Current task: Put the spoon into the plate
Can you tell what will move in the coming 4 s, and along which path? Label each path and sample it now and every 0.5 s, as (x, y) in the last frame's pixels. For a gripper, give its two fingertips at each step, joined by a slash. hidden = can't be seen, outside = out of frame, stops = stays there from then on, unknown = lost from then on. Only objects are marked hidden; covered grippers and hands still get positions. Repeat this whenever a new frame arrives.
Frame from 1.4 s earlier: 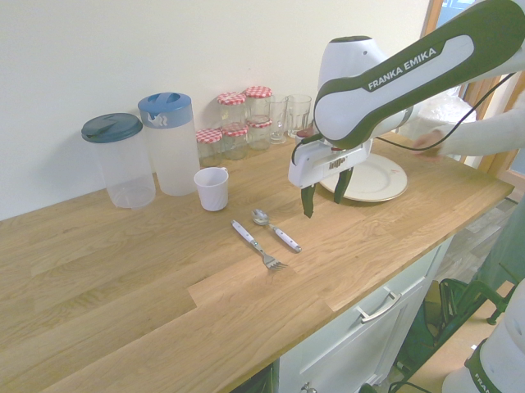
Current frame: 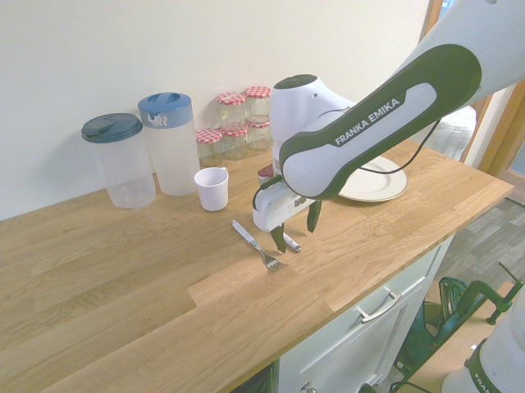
white-handled spoon: (276, 230) (276, 230) (272, 233) (269, 234) (265, 218) (287, 191) (346, 167) (352, 165) (350, 167)
gripper: (310, 228)/(284, 247) (305, 229)/(281, 245) (293, 237)/(280, 247) (285, 242)/(281, 244) (278, 233)/(277, 234) (305, 186)/(304, 187) (363, 173)/(362, 173) (371, 178)/(370, 178) (364, 176)/(362, 176)

